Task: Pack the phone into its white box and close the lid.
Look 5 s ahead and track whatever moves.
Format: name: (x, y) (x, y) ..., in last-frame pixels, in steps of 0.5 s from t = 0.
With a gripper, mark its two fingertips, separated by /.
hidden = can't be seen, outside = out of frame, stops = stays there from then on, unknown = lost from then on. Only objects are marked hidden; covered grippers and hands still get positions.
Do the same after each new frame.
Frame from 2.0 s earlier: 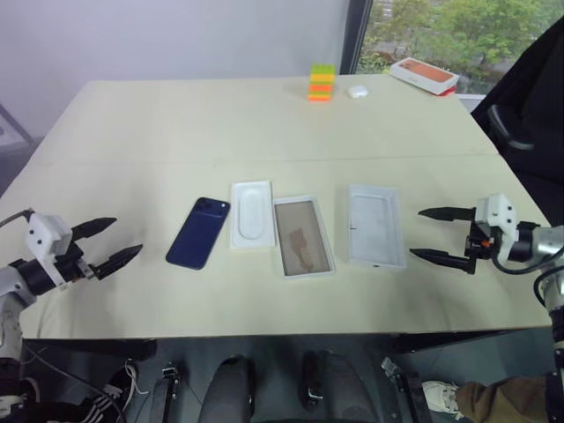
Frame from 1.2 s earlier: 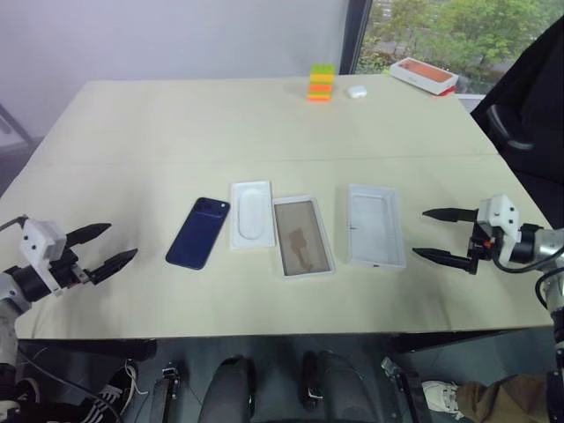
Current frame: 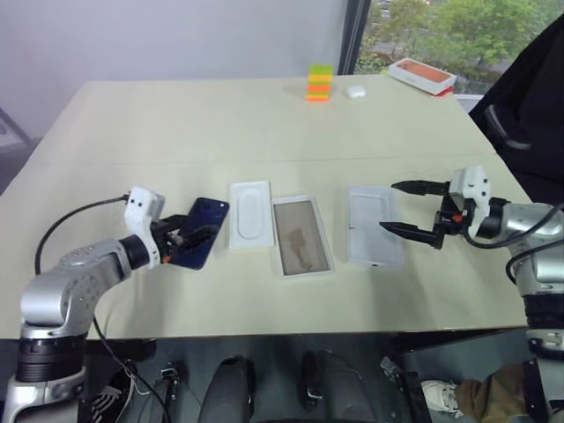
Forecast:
white insert tray: (252, 214) (252, 214) (252, 214) (252, 214) (255, 215) (260, 217) (254, 212) (244, 205) (246, 199) (252, 194) (258, 189)
white box base with brown interior: (302, 237) (302, 237) (302, 237) (302, 237) (305, 237) (308, 237) (311, 237) (312, 237) (311, 235) (308, 233) (293, 219)
left gripper: (190, 217)/(218, 228) (209, 212)/(235, 215) (229, 218)/(251, 214) (238, 222)/(260, 212) (242, 223)/(259, 213) (244, 226)/(251, 219) (237, 220)/(242, 214) (227, 211)/(231, 206) (229, 206)/(233, 200) (235, 200)/(240, 195) (241, 197)/(246, 191)
right gripper: (390, 186)/(379, 223) (383, 189)/(374, 227) (375, 192)/(367, 232) (370, 191)/(362, 232) (370, 190)/(362, 231) (370, 189)/(362, 230) (361, 197)/(354, 238) (320, 229)/(318, 273) (306, 253)/(304, 283) (306, 267)/(302, 273) (287, 252)/(285, 258)

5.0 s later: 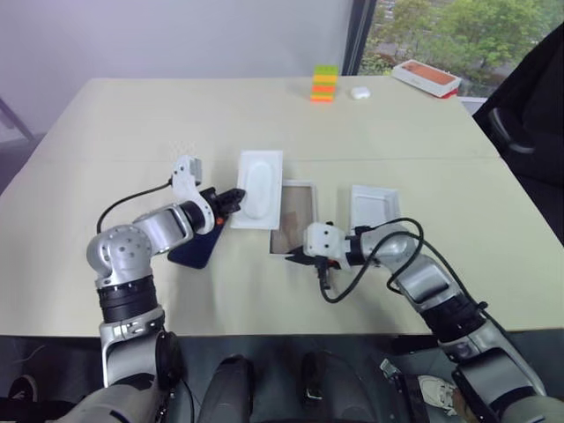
white insert tray: (258, 189) (268, 195) (285, 214) (290, 217) (290, 219) stops
left gripper: (241, 197)/(246, 191) (251, 200)/(256, 195) (268, 219)/(272, 213) (271, 223)/(283, 212) (263, 208)/(274, 199) (225, 180)/(242, 190) (215, 194)/(229, 210) (203, 197)/(217, 211) (186, 197)/(200, 206) (163, 192)/(176, 195) (154, 206)/(165, 204)
right gripper: (287, 252)/(285, 258) (286, 236)/(284, 256) (338, 188)/(331, 208) (343, 188)/(335, 207) (337, 186)/(330, 205) (305, 197)/(300, 211) (286, 211)/(283, 216) (281, 205)/(275, 216) (278, 187)/(265, 209) (261, 179)/(248, 203) (234, 199)/(230, 208)

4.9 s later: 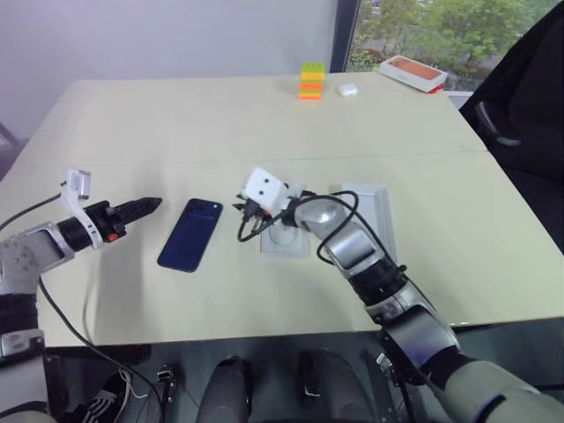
dark blue phone: (192, 234) (192, 234) (194, 235) (198, 238) (210, 242) (217, 240) (219, 238) (219, 236) stops
left gripper: (152, 201)/(163, 200) (159, 226)/(171, 219) (175, 232)/(187, 225) (179, 236)/(189, 230) (189, 245)/(197, 239) (195, 243)/(200, 236) (197, 239)/(201, 232) (198, 234)/(206, 226) (201, 234)/(213, 223) (207, 237)/(221, 225) (211, 241)/(222, 232)
right gripper: (237, 196)/(232, 205) (224, 214)/(221, 219) (222, 212)/(220, 218) (225, 217)/(223, 222) (224, 226)/(222, 230) (228, 224)/(226, 229) stops

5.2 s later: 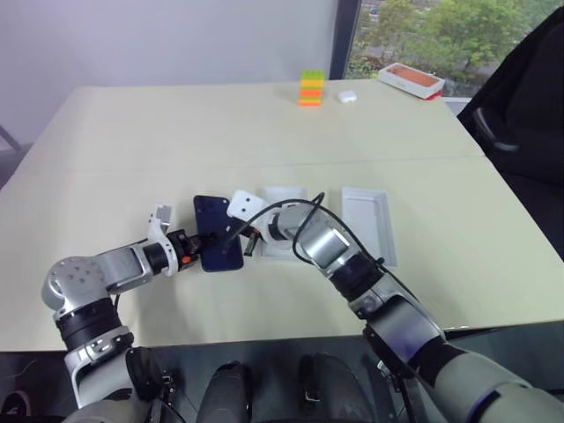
dark blue phone: (218, 233) (211, 238) (204, 224) (207, 219) (210, 217) (222, 211) (239, 220) (255, 230) (272, 237) (276, 238) (280, 238)
white insert tray: (287, 221) (287, 221) (287, 221) (288, 221) (289, 223) (283, 234) (285, 236) (287, 238) stops
white box base with brown interior: (287, 223) (287, 223) (287, 223) (288, 223) (289, 224) (283, 235) (285, 237) (287, 239) stops
left gripper: (212, 243)/(219, 237) (210, 245)/(215, 239) (207, 230)/(211, 225) (209, 227)/(214, 222) (213, 224)/(217, 219) (224, 219)/(228, 214) (239, 229)/(243, 224) (254, 239)/(258, 233) (273, 244)/(278, 238) (273, 244)/(283, 234) (270, 242)/(287, 228)
right gripper: (228, 225)/(227, 229) (235, 223)/(232, 236) (276, 228)/(270, 254) (290, 243)/(285, 267) (284, 253)/(281, 262) (281, 263)/(279, 275) (300, 245)/(296, 262) (319, 226)/(314, 250) (323, 221)/(318, 247) (321, 220)/(314, 246) (317, 219)/(310, 244)

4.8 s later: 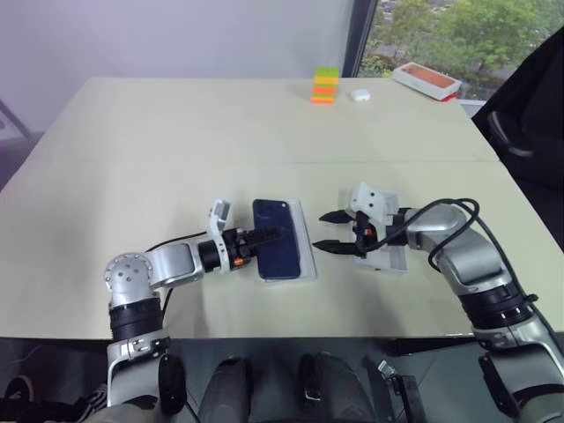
dark blue phone: (277, 239) (285, 238) (285, 241) (285, 241) (285, 241) (285, 241) (288, 241) (314, 243) stops
white insert tray: (287, 240) (287, 241) (287, 241) (287, 241) (287, 241) (287, 241) (289, 241) (315, 243) stops
white box base with brown interior: (287, 241) (287, 241) (287, 241) (287, 241) (287, 241) (287, 241) (289, 241) (315, 244) stops
left gripper: (271, 244)/(286, 231) (268, 238)/(287, 225) (236, 189)/(248, 186) (223, 197)/(239, 219) (212, 211)/(224, 229) (233, 230)/(234, 232) (262, 235)/(263, 237) (287, 239)/(288, 241) (293, 238)/(293, 240) (255, 210)/(263, 222) (240, 207)/(253, 226)
right gripper: (318, 219)/(311, 244) (316, 219)/(309, 244) (316, 201)/(306, 225) (311, 192)/(301, 215) (328, 210)/(322, 230) (325, 233)/(324, 234) (313, 237)/(313, 239) (337, 238)/(337, 241) (340, 238)/(340, 241) (349, 201)/(342, 216) (353, 207)/(345, 215)

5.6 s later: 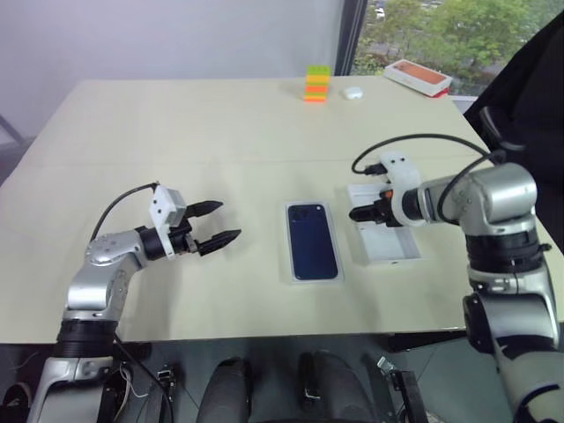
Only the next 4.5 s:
white box lid: (382, 224) (383, 224) (384, 225) (378, 221) (341, 191) (280, 151) (268, 209) (271, 227) (287, 229) (297, 229)
left gripper: (223, 204)/(241, 231) (230, 210)/(245, 242) (238, 219)/(249, 257) (240, 221)/(250, 260) (233, 216)/(245, 252) (220, 204)/(235, 235) (218, 204)/(235, 231) (242, 228)/(244, 230) (278, 229)/(279, 231) (290, 231)/(291, 233)
right gripper: (357, 215)/(349, 214) (357, 217)/(347, 217) (359, 223)/(349, 223) (350, 220)/(343, 218) (322, 189)/(318, 189) (276, 144)/(271, 141) (265, 199)/(259, 196) (269, 213)/(264, 210) (289, 217)/(282, 212) (304, 219)/(296, 212)

